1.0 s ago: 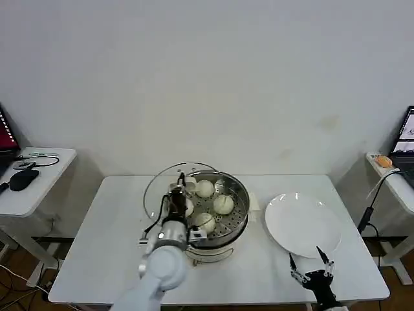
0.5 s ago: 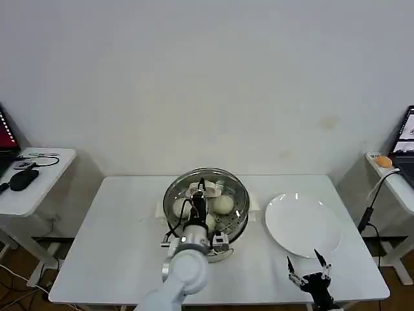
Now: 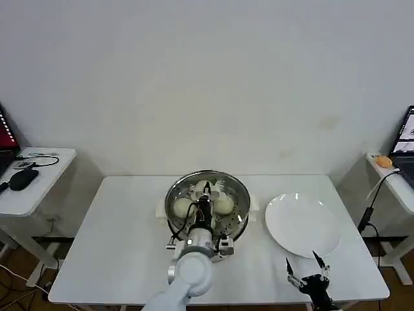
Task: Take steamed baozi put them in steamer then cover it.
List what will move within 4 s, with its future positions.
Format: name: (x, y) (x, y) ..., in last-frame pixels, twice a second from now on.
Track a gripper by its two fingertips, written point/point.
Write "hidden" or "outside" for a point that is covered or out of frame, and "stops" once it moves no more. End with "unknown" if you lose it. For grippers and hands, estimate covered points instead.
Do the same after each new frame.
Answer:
robot's left gripper: (213, 184)/(213, 184) (214, 183)/(214, 183) (211, 182)/(211, 182) (208, 177)/(210, 194) (204, 178)/(207, 194) (191, 180)/(200, 197) (142, 198)/(168, 208) (109, 235)/(138, 237) (95, 254)/(124, 255)
robot's right gripper: (288, 255)/(311, 249) (287, 256)/(309, 250) (285, 257)/(307, 251) (282, 258)/(304, 252) (280, 258)/(303, 252) (281, 261)/(303, 254) (282, 260)/(305, 253) (284, 261)/(307, 255) (276, 267)/(299, 259)

